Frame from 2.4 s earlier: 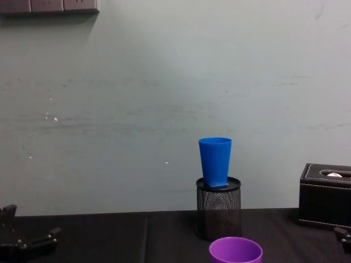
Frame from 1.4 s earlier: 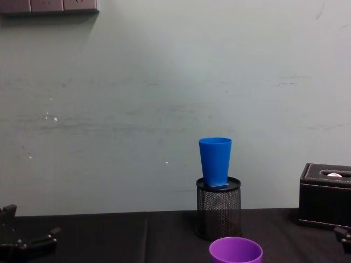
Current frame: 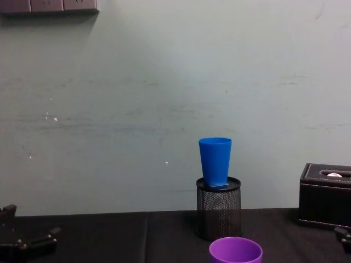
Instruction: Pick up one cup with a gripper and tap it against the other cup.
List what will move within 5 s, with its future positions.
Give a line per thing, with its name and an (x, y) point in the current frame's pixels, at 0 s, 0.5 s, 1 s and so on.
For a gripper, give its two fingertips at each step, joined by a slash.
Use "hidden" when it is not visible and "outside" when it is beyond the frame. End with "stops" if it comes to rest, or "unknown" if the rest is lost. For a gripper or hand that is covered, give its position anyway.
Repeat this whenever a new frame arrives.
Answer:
right gripper: (337, 231)/(350, 214) (337, 231)/(350, 214) (336, 226)/(350, 211) (324, 262)/(341, 230) (307, 262)/(326, 237) (278, 262)/(299, 243) (249, 262)/(271, 249) (226, 262)/(250, 246) (216, 262)/(241, 243) stops

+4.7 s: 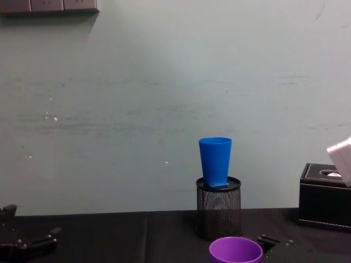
purple plastic cup: (235, 262) (235, 262) (235, 262) (235, 262) (225, 229) (219, 180) (216, 155) (214, 151) stops
right gripper: (214, 262)/(240, 243) (215, 262)/(238, 245) (217, 262)/(233, 250) (217, 262)/(233, 250) (207, 220)/(223, 205) (201, 163)/(217, 153) (199, 137)/(215, 128) (197, 132)/(213, 124) stops

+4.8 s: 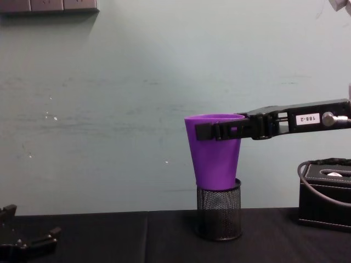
purple plastic cup: (214, 151) (214, 151) (214, 151) (214, 151) (214, 151) (214, 151) (215, 152) (216, 151) (217, 148) (219, 146) (219, 145)

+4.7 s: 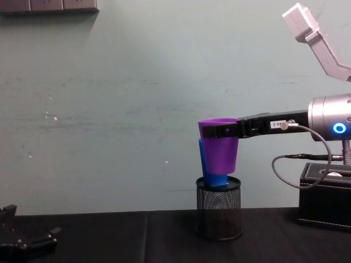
purple plastic cup: (219, 146) (219, 144) (218, 143) (218, 141) (218, 141) (219, 141) (219, 138) (218, 138) (218, 138) (217, 138) (215, 138)
right gripper: (205, 131)/(218, 125) (204, 131)/(218, 125) (203, 129)/(217, 123) (203, 127)/(217, 122) (203, 128)/(217, 122) (204, 127)/(217, 122) (205, 125)/(218, 120) (203, 124)/(217, 119) (204, 124)/(217, 120) (203, 124)/(216, 120) (201, 123)/(214, 119)

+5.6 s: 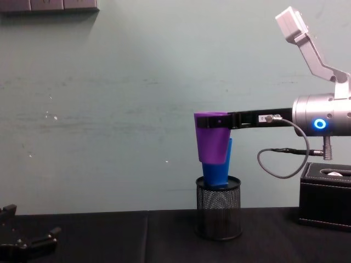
purple plastic cup: (212, 138) (212, 141) (214, 147) (214, 152) (214, 152) (210, 168) (217, 199) (228, 227) (237, 250) (242, 256) (243, 262)
right gripper: (199, 122)/(212, 118) (197, 125)/(211, 120) (197, 130)/(212, 124) (196, 135)/(211, 128) (196, 136)/(211, 128) (191, 151)/(208, 142) (198, 183)/(215, 171) (209, 218)/(226, 202) (219, 246)/(235, 227) (225, 252)/(241, 234) (225, 260)/(241, 242)

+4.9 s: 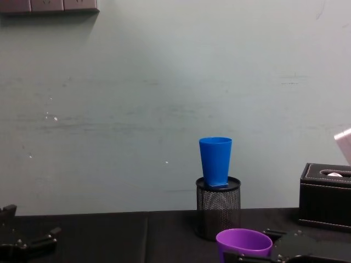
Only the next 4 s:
right gripper: (225, 259)/(241, 241) (225, 262)/(241, 244) (225, 262)/(242, 244) (225, 252)/(244, 232) (225, 233)/(248, 213) (224, 215)/(251, 193) (238, 209)/(271, 191) (256, 207)/(294, 194) (274, 204)/(318, 197)

